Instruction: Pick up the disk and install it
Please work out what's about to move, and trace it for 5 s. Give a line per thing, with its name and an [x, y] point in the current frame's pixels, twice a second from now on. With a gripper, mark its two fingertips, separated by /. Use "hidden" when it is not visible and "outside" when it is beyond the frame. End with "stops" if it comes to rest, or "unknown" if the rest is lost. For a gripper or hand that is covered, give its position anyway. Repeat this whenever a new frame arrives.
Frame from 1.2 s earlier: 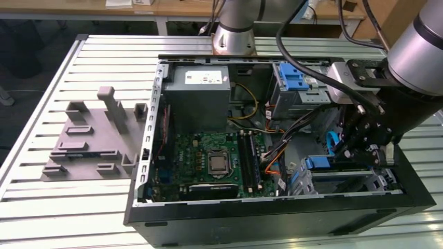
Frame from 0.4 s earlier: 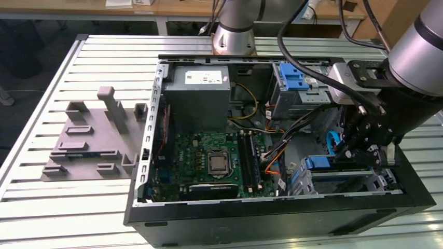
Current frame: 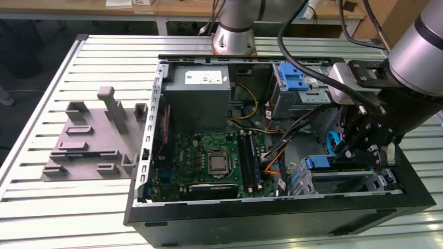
gripper: [341, 152]/[342, 155] [340, 152]/[341, 155] [340, 153]/[341, 156] [339, 153]/[341, 156] [339, 153]/[340, 156] [339, 150]/[342, 160] [339, 142]/[346, 163] [341, 137]/[350, 163] [343, 137]/[351, 159] [344, 141]/[349, 154] [346, 147]/[347, 148]

